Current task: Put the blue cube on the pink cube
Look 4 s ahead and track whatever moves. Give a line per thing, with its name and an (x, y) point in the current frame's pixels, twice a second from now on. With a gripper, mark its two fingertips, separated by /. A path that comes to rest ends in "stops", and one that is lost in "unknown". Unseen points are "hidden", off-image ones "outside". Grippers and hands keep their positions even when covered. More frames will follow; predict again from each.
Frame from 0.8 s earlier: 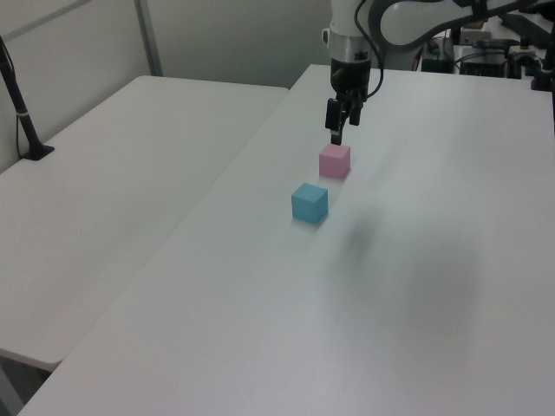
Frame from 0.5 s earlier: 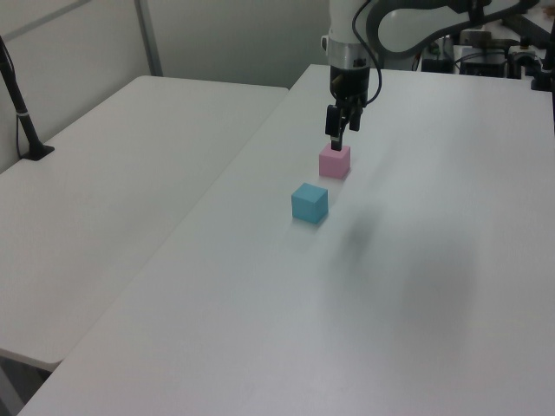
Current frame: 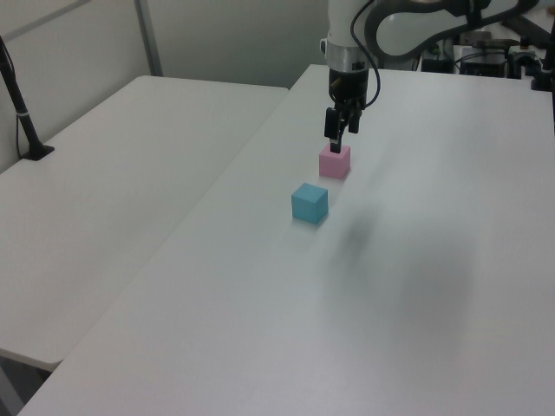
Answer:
blue cube: (310, 203) (310, 203) (310, 203) (310, 203) (311, 187) (322, 153) (336, 137) stops
gripper: (353, 134)/(336, 152) (341, 142)/(324, 161) (329, 172)/(313, 191) (324, 189)/(306, 207) (317, 196)/(305, 208) (332, 145)/(325, 157) (344, 134)/(337, 145) (343, 133)/(333, 146) (342, 122)/(329, 139)

